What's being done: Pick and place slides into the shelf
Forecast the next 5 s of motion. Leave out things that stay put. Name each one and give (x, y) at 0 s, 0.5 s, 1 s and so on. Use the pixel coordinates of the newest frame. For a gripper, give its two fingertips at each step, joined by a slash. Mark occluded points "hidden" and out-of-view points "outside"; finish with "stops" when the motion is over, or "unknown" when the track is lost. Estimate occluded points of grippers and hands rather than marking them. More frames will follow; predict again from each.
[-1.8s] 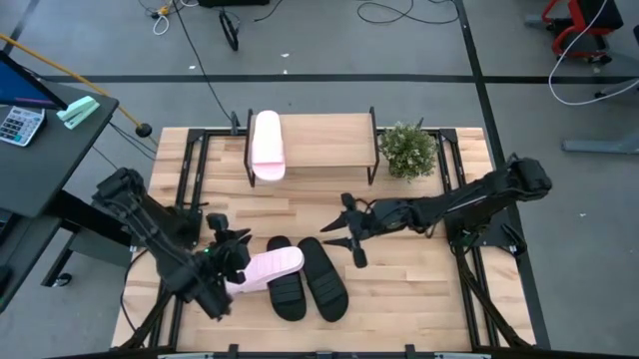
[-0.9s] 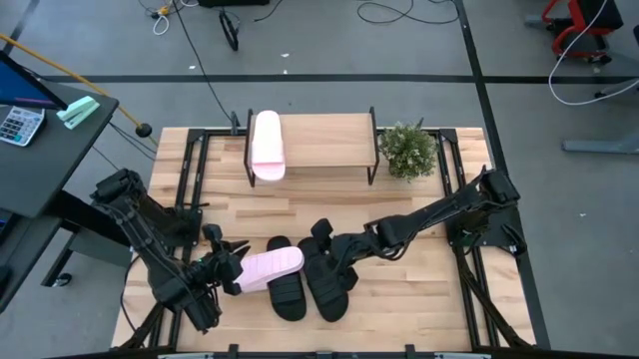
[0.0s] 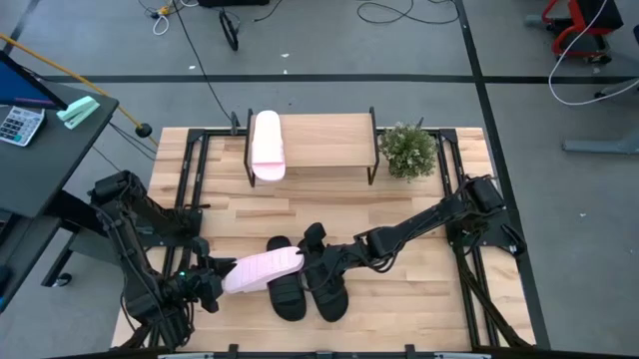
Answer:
pink slide sandal: (263, 270) (263, 270) (263, 270) (263, 269) (264, 266) (270, 254) (280, 240) (293, 230) (301, 226) stops
robot's left gripper: (236, 257)/(236, 261) (235, 257)/(236, 261) (235, 257)/(236, 261) (235, 257)/(236, 261) (236, 257)/(236, 261) (235, 258)/(235, 261) (232, 259)/(232, 262) (239, 252)/(239, 258) (261, 230)/(263, 244) (272, 227)/(274, 243) (272, 231)/(273, 238)
robot's right gripper: (303, 270)/(296, 254) (302, 267)/(295, 253) (300, 267)/(293, 252) (298, 265)/(293, 251) (295, 258)/(293, 253) (290, 251)/(288, 247) (298, 227)/(296, 223) (324, 211)/(323, 206) stops

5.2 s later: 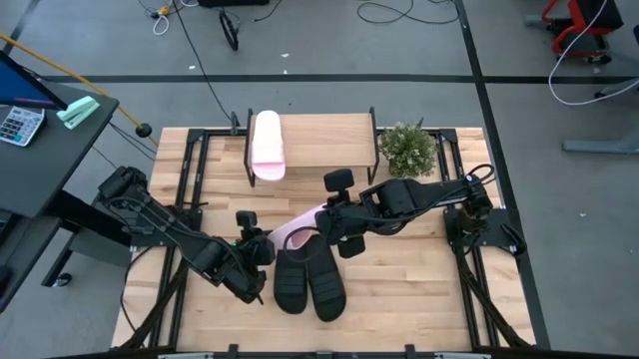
pink slide sandal: (304, 227) (308, 228) (310, 223) (311, 200) (313, 157) (298, 139) (298, 144) (296, 149) (299, 153) stops
robot's left gripper: (273, 231)/(273, 238) (273, 229)/(274, 235) (274, 226)/(275, 232) (291, 209)/(293, 216) (296, 178)/(297, 184) (291, 170)/(291, 172) (291, 170)/(292, 171) (289, 172)/(290, 172) stops
robot's right gripper: (326, 213)/(325, 207) (334, 226)/(330, 208) (347, 217)/(346, 195) (365, 227)/(365, 204) (367, 234)/(367, 213) (354, 231)/(353, 213) (336, 228)/(335, 214) (330, 230)/(329, 215) stops

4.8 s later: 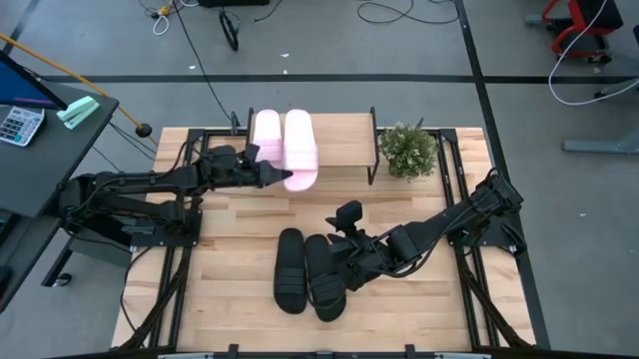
pink slide sandal: (301, 151) (301, 156) (301, 158) (300, 158) (300, 158) (302, 158) (305, 158) (308, 153) (311, 145) (314, 136) (319, 143)
robot's left gripper: (291, 174)/(293, 173) (291, 178)/(292, 177) (290, 179)/(292, 178) (291, 179)/(293, 177) (291, 178)/(294, 176) (292, 176)/(295, 173) (293, 176)/(294, 174) (292, 180)/(294, 179) (293, 176)/(294, 175) (295, 153)/(297, 153) (308, 163)/(310, 162)
robot's right gripper: (329, 234)/(327, 219) (327, 234)/(326, 219) (327, 234)/(326, 219) (327, 235)/(326, 219) (327, 238)/(325, 222) (322, 245)/(320, 229) stops

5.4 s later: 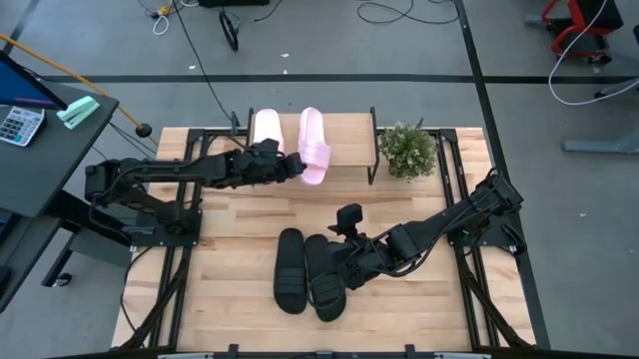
robot's left gripper: (304, 166)/(306, 165) (298, 167)/(301, 166) (298, 168)/(300, 167) (295, 168)/(302, 166) (295, 172)/(304, 171) (295, 182)/(306, 180) (297, 194)/(308, 192) (285, 198)/(292, 205) (254, 234)/(259, 250) (236, 238)/(240, 257) (232, 230)/(237, 243)
robot's right gripper: (331, 242)/(329, 227) (331, 240)/(329, 225) (330, 239)/(328, 225) (330, 241)/(329, 226) (331, 243)/(328, 228) (331, 243)/(328, 228) (331, 243)/(328, 228) (332, 243)/(330, 228) (330, 231)/(329, 216) (327, 227)/(327, 212) (324, 212)/(325, 197)

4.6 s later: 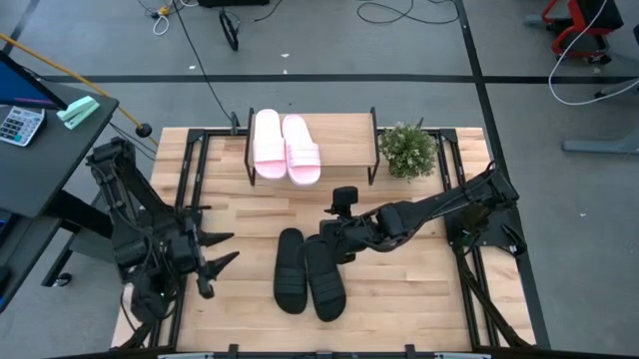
robot's left gripper: (234, 235)/(240, 252) (233, 230)/(237, 242) (238, 228)/(241, 237) stops
robot's right gripper: (325, 225)/(325, 210) (324, 210)/(325, 195) (309, 203)/(308, 188) (303, 191)/(302, 177) (304, 178)/(304, 176) (304, 177)/(304, 174) (307, 171)/(308, 169) (305, 173)/(305, 171) (302, 178)/(303, 173) (301, 189)/(302, 174) (299, 189)/(300, 174)

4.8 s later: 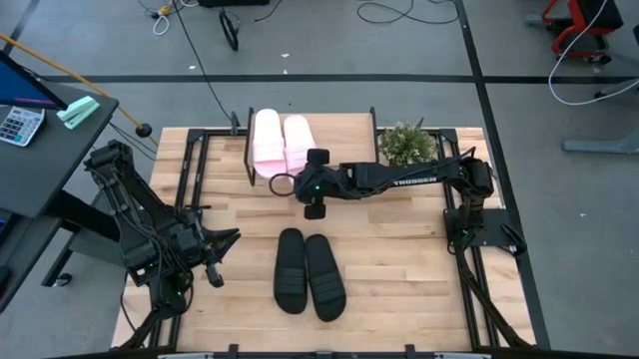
robot's left gripper: (239, 230)/(241, 234) (240, 231)/(241, 234) (240, 231)/(242, 235) (240, 231)/(242, 235) (240, 232)/(242, 235) (240, 232)/(241, 234) (240, 232)/(242, 235) (240, 232)/(241, 234) (243, 239)/(244, 241) (244, 248)/(245, 250) (253, 247)/(253, 250)
robot's right gripper: (298, 189)/(299, 174) (309, 184)/(309, 176) (321, 170)/(321, 170) (326, 169)/(326, 169) (318, 175)/(318, 175) (317, 178)/(317, 178) (316, 181)/(316, 181) (319, 183)/(319, 180) (336, 211)/(336, 204) (350, 264)/(349, 257) (347, 274)/(346, 266)

